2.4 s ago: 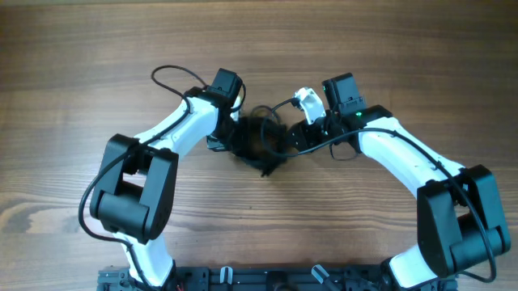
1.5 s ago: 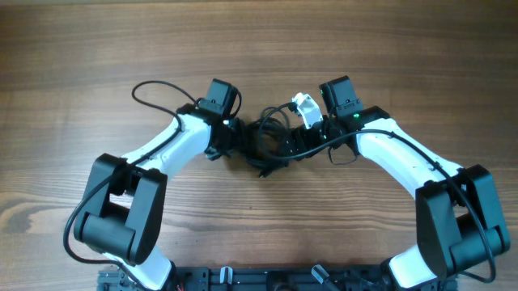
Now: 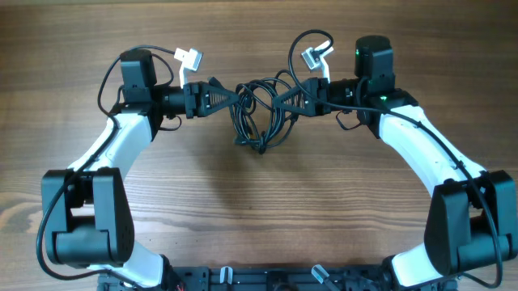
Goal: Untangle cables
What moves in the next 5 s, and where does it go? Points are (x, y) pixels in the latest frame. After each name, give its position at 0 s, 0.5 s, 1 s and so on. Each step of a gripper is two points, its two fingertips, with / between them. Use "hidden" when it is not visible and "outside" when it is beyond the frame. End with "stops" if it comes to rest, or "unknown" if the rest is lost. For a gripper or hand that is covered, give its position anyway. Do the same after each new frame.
thick black cable: (264, 113) (262, 124) (255, 124) (259, 121) (264, 108) (258, 102) (254, 103) (254, 103) (278, 119) (301, 134) (307, 136)
thin coiled black cable: (260, 116) (259, 125) (252, 126) (254, 122) (259, 111) (253, 105) (249, 107) (249, 107) (274, 122) (298, 137) (304, 139)
robot's left gripper: (237, 97)/(237, 97) (237, 98)/(237, 99) (232, 95)/(232, 94) (230, 106)/(230, 104) (232, 107)/(232, 105) (233, 108)/(233, 106) (229, 106)/(229, 105) (229, 106)/(229, 105) (229, 105)/(229, 104) (233, 119)/(235, 84) (236, 135)/(250, 109)
robot's right gripper: (275, 103)/(276, 104) (289, 98)/(314, 99) (285, 122)/(302, 118) (275, 109)/(299, 93) (282, 123)/(302, 123) (263, 108)/(282, 105) (259, 121)/(276, 118) (257, 111)/(270, 108) (256, 97)/(257, 97) (302, 125)/(303, 125) (290, 148)/(302, 146)

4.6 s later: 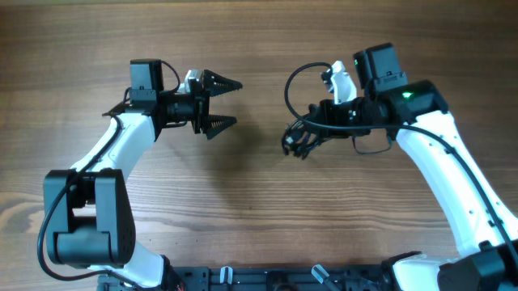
thick black cable: (305, 133) (307, 136) (308, 139) (296, 123) (272, 91) (292, 122) (296, 135) (292, 133) (281, 124) (270, 97) (263, 95)
thin coiled black cable: (302, 137) (304, 139) (306, 141) (293, 124) (266, 90) (283, 114) (287, 124) (284, 123) (276, 117) (265, 92) (259, 94)
robot's left gripper: (236, 119)/(240, 86) (236, 136)/(251, 110) (235, 136)/(249, 111) (234, 134)/(253, 112) (240, 108)/(257, 97) (227, 118)/(247, 101) (223, 124)/(244, 106) (223, 125)/(244, 107) (238, 126)/(252, 105) (255, 126)/(262, 90) (253, 124)/(253, 83)
robot's right gripper: (307, 126)/(308, 126) (284, 149)/(302, 145) (282, 123)/(301, 118) (287, 81)/(288, 81) (278, 81)/(278, 81) (308, 161)/(311, 162) (307, 119)/(308, 119) (300, 162)/(311, 161) (288, 109)/(288, 109) (277, 83)/(277, 83) (265, 75)/(265, 75)

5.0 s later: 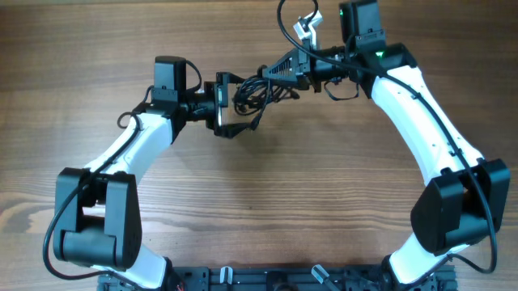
thick black cable: (262, 95) (262, 103) (263, 109) (253, 123) (252, 111) (241, 103) (239, 105) (239, 110) (240, 105) (240, 98) (239, 95)
thin coiled black cable: (258, 94) (261, 95) (260, 101) (255, 115) (250, 103) (238, 96) (236, 98) (237, 101) (237, 97) (235, 92) (235, 87)
robot's left gripper: (253, 123)/(252, 83) (242, 101)/(242, 89) (242, 102)/(243, 101) (226, 126)/(226, 125) (237, 119)/(237, 118) stops
robot's right gripper: (264, 75)/(265, 75) (258, 87)/(258, 88) (255, 77)/(262, 89) (285, 114)/(298, 115) (261, 106)/(268, 99) (235, 89)/(236, 87) (238, 92)/(245, 82) (250, 107)/(259, 89) (241, 95)/(251, 80) (234, 83)/(235, 81) (238, 83)/(239, 82)

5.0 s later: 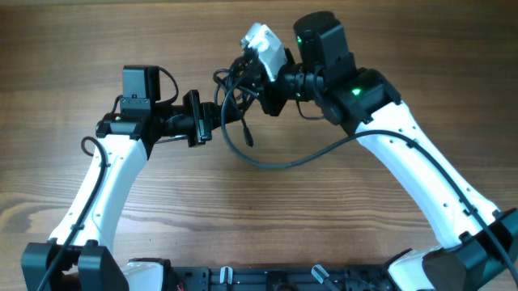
thick black cable: (239, 95) (222, 106) (205, 117) (216, 133) (227, 140) (216, 117) (218, 114) (246, 79) (282, 70) (306, 78) (305, 81)
thin coiled black cable: (235, 87) (226, 104) (217, 122) (220, 140) (223, 149) (214, 132) (217, 128) (260, 112) (284, 103) (289, 101) (281, 104)
robot's left gripper: (238, 117)/(238, 116) (213, 117)/(213, 116) (120, 129)/(120, 128) (175, 127)/(184, 90) (194, 108)/(195, 108) (178, 88)/(178, 88) (185, 92)/(185, 92) (180, 131)/(207, 100) (182, 135)/(211, 106) (199, 121)/(231, 97) (259, 117)/(276, 107)
robot's right gripper: (238, 83)/(239, 82) (308, 111)/(308, 111) (368, 88)/(369, 88) (321, 103)/(324, 102) (285, 122)/(297, 116) (242, 131)/(256, 126) (226, 109)/(227, 109) (269, 62)/(269, 62) (347, 62)/(347, 62) (363, 80)/(402, 80) (341, 83)/(378, 84)

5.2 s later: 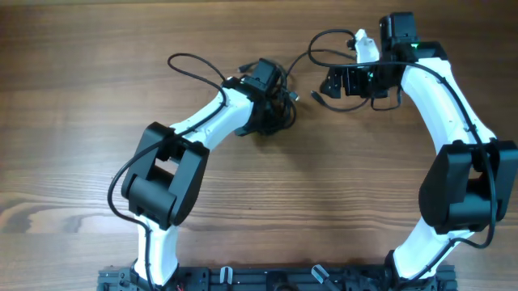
thick black cable: (301, 81) (294, 87) (289, 87) (289, 79) (289, 72) (284, 70) (280, 67) (307, 90) (275, 102) (263, 103) (261, 103)
thin coiled black cable: (276, 107) (267, 83) (260, 64) (259, 54) (258, 51) (255, 53) (253, 56) (259, 84) (209, 108) (196, 118) (197, 124)
robot's left gripper: (255, 124)/(256, 124) (255, 97)/(255, 97) (254, 80)/(254, 80) (253, 72)/(253, 71) (260, 70)/(260, 70) (261, 71)/(261, 70) (261, 71)/(261, 71) (230, 99)/(230, 99) (156, 136)/(156, 135) (155, 139)/(180, 116) (172, 156)/(192, 141)
robot's right gripper: (320, 90)/(351, 90) (302, 75)/(303, 80) (305, 55)/(300, 60) (311, 52)/(310, 60) (277, 42)/(279, 46) (269, 41)/(271, 44) (261, 44)/(262, 45) (318, 64)/(318, 65) (327, 54)/(327, 54) (272, 93)/(278, 93) (232, 99)/(243, 90)

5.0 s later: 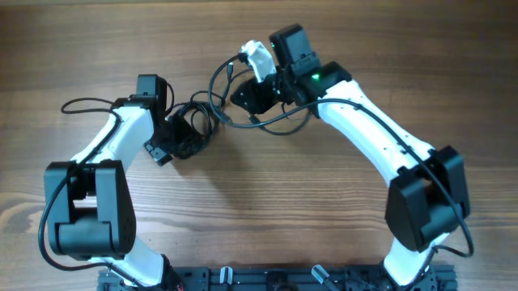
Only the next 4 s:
thick black cable: (261, 103) (256, 107) (278, 103) (328, 98) (390, 112) (406, 137) (414, 134) (422, 132) (431, 132)
thin coiled black cable: (197, 124) (197, 128) (219, 118) (223, 116) (209, 125) (211, 130) stops
robot's left gripper: (172, 156)/(192, 141) (174, 157)/(196, 146) (189, 156)/(207, 150) (192, 146)/(193, 146) (183, 151)/(184, 150) (170, 144)/(200, 122) (170, 152)/(201, 130) stops
robot's right gripper: (232, 99)/(243, 90) (208, 102)/(221, 80) (227, 86)/(227, 86) (359, 30)/(359, 30) (430, 90)/(432, 91) (389, 119)/(402, 126) (443, 94)/(444, 95) (398, 87)/(432, 105) (396, 126)/(397, 126)

